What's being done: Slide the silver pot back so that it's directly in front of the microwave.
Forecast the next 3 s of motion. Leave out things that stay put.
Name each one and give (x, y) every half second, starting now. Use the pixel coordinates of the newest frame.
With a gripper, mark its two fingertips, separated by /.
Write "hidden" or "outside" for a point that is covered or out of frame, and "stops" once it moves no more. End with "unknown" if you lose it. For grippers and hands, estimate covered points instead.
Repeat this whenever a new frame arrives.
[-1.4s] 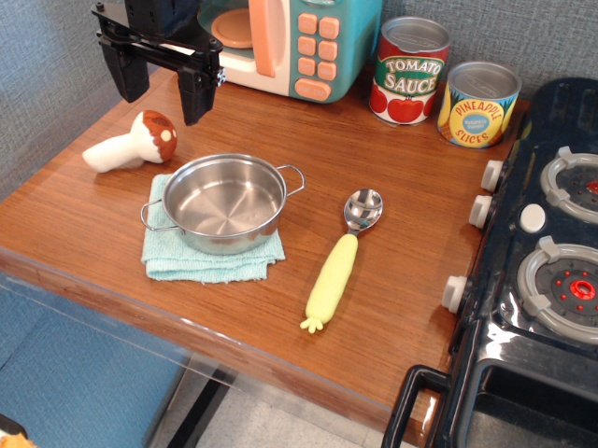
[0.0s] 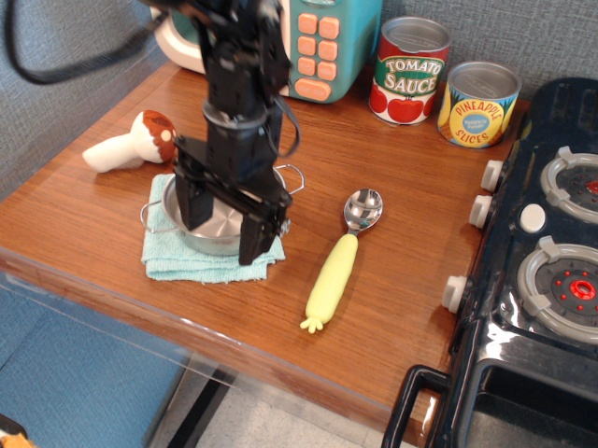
silver pot: (224, 203) (219, 186) (213, 168) (215, 154) (222, 142) (229, 130) (234, 123)
black robot gripper: (193, 228)/(248, 263) (212, 202)/(249, 229) (230, 176)/(251, 195) (241, 156)/(259, 172) (247, 140)/(271, 156) (253, 124)/(284, 141) (257, 115)/(292, 132)

